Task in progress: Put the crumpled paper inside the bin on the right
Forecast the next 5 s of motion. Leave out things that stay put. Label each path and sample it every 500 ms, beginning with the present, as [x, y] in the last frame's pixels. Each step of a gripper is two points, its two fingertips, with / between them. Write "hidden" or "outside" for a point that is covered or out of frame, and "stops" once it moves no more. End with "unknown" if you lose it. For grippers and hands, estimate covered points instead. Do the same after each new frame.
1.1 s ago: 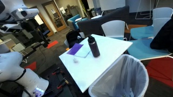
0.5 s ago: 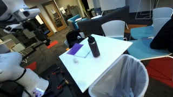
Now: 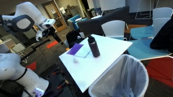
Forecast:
crumpled white paper: [76, 61] [76, 61] [76, 61] [76, 61] [76, 61] [76, 60] [76, 60] [80, 59] [89, 59] [103, 58] [112, 63]
gripper: [63, 44]/[61, 40] [69, 52]/[68, 48] [71, 51]/[70, 47] [74, 55]/[73, 51] [75, 59]/[75, 55] [76, 59]/[76, 57] [76, 58]/[76, 58] [79, 57]/[79, 57] [89, 56]/[89, 55] [102, 56]/[102, 55] [111, 57]/[111, 57]

